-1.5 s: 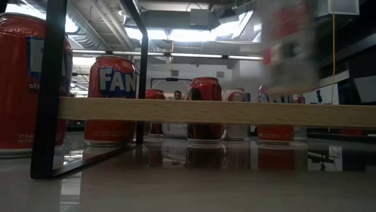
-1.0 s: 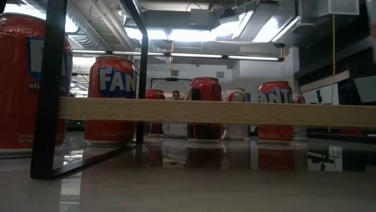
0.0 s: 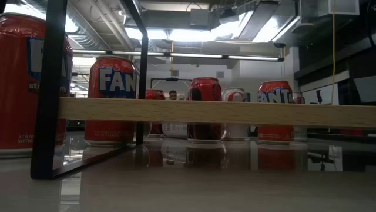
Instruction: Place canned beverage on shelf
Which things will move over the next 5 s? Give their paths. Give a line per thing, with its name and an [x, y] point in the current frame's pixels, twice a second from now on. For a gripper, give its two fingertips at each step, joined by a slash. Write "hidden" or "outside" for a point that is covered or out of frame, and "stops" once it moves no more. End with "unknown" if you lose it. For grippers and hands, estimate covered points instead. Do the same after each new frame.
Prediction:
robot's left gripper: outside outside outside outside outside outside outside [211, 19]/[224, 1] [208, 27]/[223, 13] [207, 29]/[224, 13] [198, 43]/[216, 32]

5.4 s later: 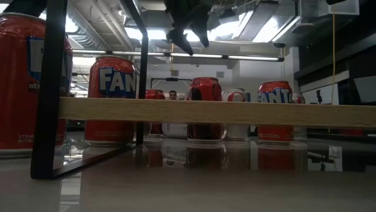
red strawberry Fanta can: hidden hidden hidden hidden hidden hidden [201, 75] [235, 57] [292, 26] [335, 5] [326, 23]
robot's left gripper: [191, 54]/[205, 46] [191, 72]/[201, 66] [188, 92]/[198, 89] [190, 96]/[201, 95] [191, 96]/[202, 96] [193, 97]/[201, 98] [197, 82]/[204, 82] [210, 19]/[218, 11] outside outside [300, 11]/outside

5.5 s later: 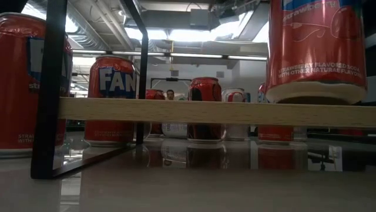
red strawberry Fanta can: [317, 40] [321, 40] [325, 39] [327, 39] [330, 42] [331, 44] [331, 44] [331, 44] [341, 44] [353, 45] [356, 45]
robot's left gripper: [303, 6]/outside [305, 3]/outside outside outside outside outside outside [247, 5]/outside [282, 44]/[299, 29] [309, 38]/[326, 23] [281, 45]/[295, 31]

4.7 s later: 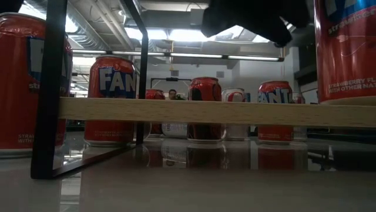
red strawberry Fanta can: [356, 45] [356, 45] [368, 47] [372, 48] [372, 48] [372, 48] [372, 48] [373, 49] stops
robot's left gripper: [294, 43]/[308, 30] [300, 42]/[316, 27] [358, 32]/outside [344, 27]/[366, 7] [266, 19]/[276, 3] [261, 19]/[270, 4] [272, 11]/outside [311, 17]/[327, 3] [353, 18]/outside [375, 5]/outside [362, 20]/outside

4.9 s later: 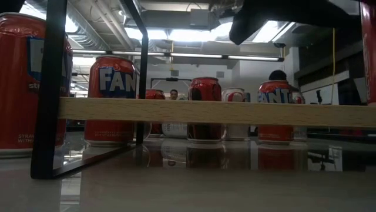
robot's left gripper: [358, 24]/outside outside outside outside outside outside outside [175, 27]/[174, 22] [174, 40]/[173, 35] [177, 31]/[176, 24] [177, 30]/[176, 23]
robot's right gripper: outside outside outside outside outside outside [266, 28]/[257, 36] [256, 49]/[260, 57] [258, 57]/[265, 64] [262, 74]/[268, 79] [261, 74]/[270, 80]

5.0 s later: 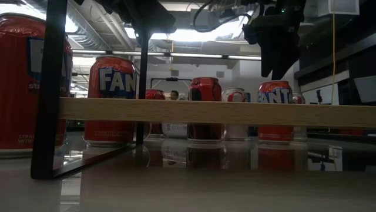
red strawberry Fanta can: [276, 112] [274, 112] [274, 112] [276, 112] [277, 112] [277, 112] [278, 113] [280, 102] [280, 62] [334, 32] [358, 53]
robot's right gripper: [261, 74]/[270, 80] [259, 88]/[268, 94] [260, 89]/[269, 94] [265, 91]/[271, 95] [268, 93]/[273, 97] [266, 91]/[271, 96] [272, 91]/[274, 96] [275, 89]/[277, 94] [276, 38]/[273, 52] outside/[313, 24] [372, 15]/[335, 41]

